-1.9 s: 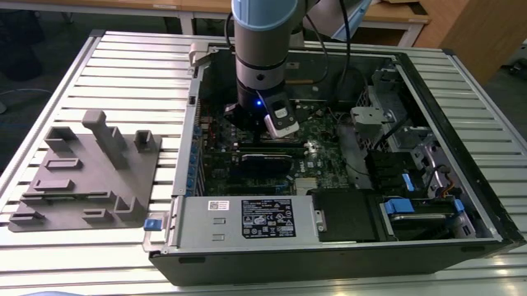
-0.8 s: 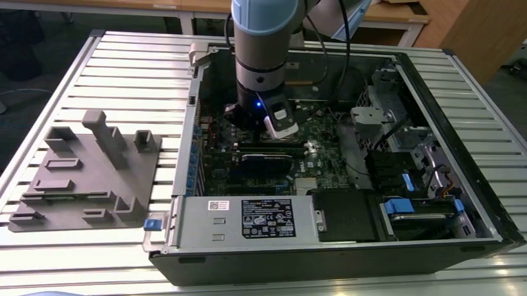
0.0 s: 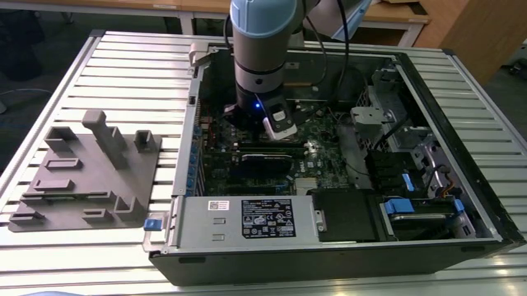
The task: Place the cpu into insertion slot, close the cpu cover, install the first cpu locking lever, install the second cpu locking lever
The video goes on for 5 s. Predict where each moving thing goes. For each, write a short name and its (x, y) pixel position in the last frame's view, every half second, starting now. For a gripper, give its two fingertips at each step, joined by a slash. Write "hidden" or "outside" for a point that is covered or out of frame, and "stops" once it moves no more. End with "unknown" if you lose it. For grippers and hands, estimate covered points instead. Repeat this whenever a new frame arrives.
gripper: (256, 138)/(256, 138) (255, 138)/(254, 138) (254, 139)/(254, 139) (254, 137)/(254, 137) (254, 134)/(254, 134) (255, 129)/(254, 129) (255, 129)/(255, 129) (259, 130)/(259, 130) (268, 130)/(267, 130) (273, 129)/(273, 129) (274, 126)/(274, 126)

